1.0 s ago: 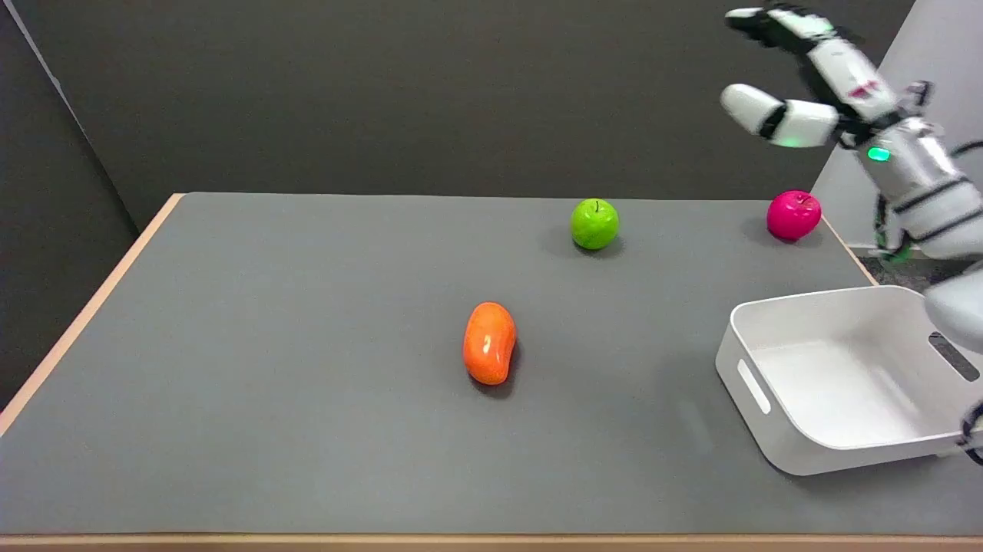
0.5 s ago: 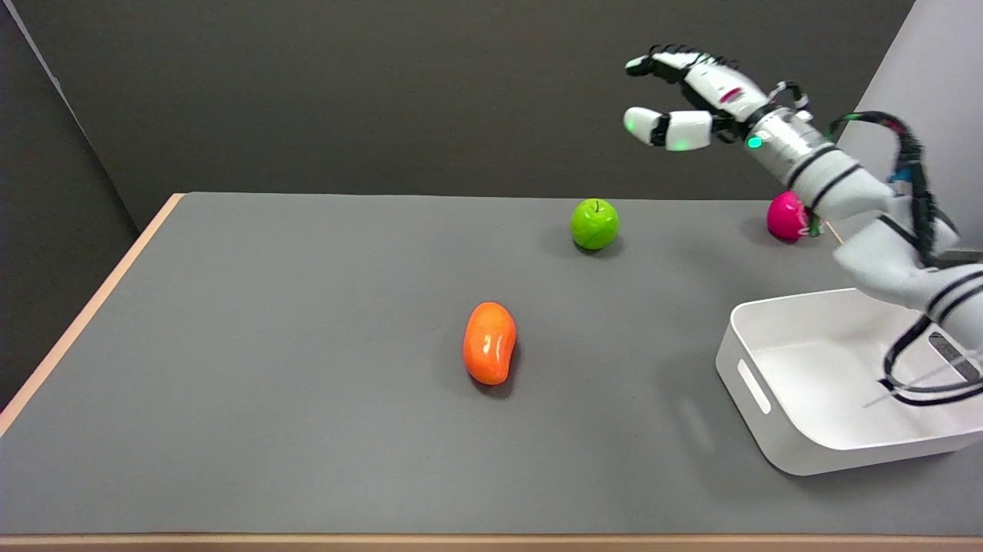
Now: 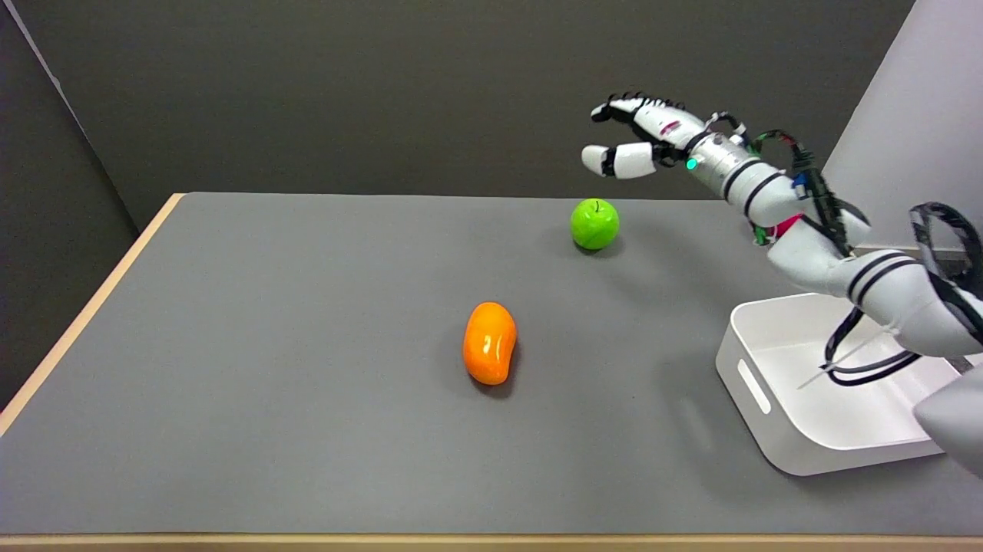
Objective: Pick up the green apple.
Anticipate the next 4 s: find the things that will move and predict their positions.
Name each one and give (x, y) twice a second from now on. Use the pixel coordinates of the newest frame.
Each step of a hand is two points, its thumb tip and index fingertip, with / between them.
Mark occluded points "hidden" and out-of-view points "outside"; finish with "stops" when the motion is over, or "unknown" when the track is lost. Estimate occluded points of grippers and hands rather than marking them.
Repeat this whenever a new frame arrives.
green apple: (594, 224) (594, 224) (594, 224) (594, 224) (593, 225) (594, 233) (599, 238) (609, 207) (616, 182)
white robot hand: (584, 155)/(593, 117) (567, 198)/(579, 156) (561, 218)/(571, 181) (564, 235)/(568, 194) (572, 244)/(566, 201) (575, 255)/(569, 214) (572, 268)/(581, 219) (578, 239)/(588, 185) (582, 215)/(594, 158)

